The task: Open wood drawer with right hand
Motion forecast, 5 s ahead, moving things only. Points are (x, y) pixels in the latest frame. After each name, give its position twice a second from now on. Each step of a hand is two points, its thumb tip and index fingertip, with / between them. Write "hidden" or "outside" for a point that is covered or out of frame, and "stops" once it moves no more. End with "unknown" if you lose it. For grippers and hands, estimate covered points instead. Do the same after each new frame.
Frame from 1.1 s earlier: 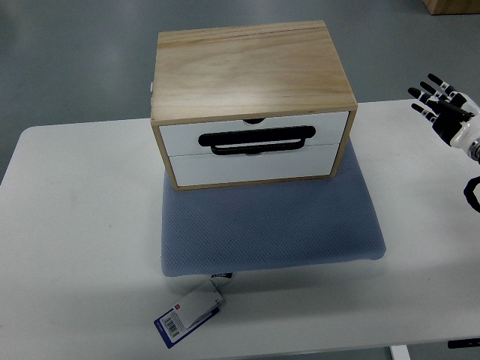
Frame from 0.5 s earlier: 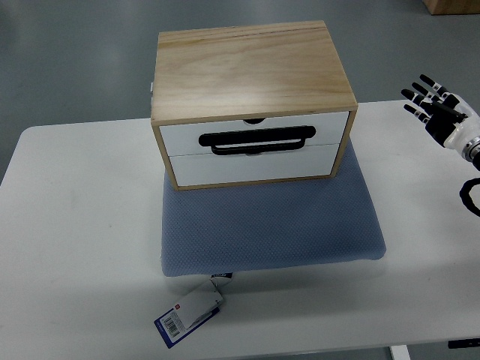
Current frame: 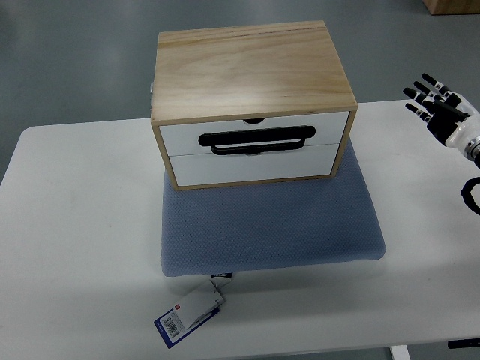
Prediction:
black and white five-fingered robot hand: (423, 103)/(424, 75) (426, 102)/(427, 74) (431, 94)/(436, 66) (440, 55)/(459, 32) (450, 27)/(457, 4) outside outside outside (273, 160)/(227, 118) (273, 174)/(233, 132) (275, 178)/(239, 135)

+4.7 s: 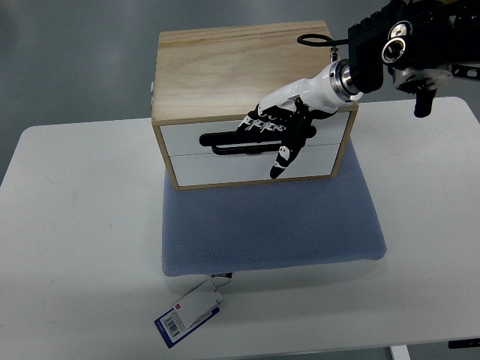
white-front wooden drawer with black handle: (255, 133) (255, 133) (255, 137) (257, 146) (259, 153) (260, 155) (260, 157) stops
black and white five-fingered robot hand: (273, 176)/(236, 134) (276, 178)/(241, 136) (278, 183)/(243, 139) (286, 196)/(245, 154) (301, 211)/(253, 173) (299, 212)/(251, 174) (298, 214)/(249, 175) (300, 180)/(249, 137) (302, 146)/(249, 99) (304, 112)/(249, 61) outside

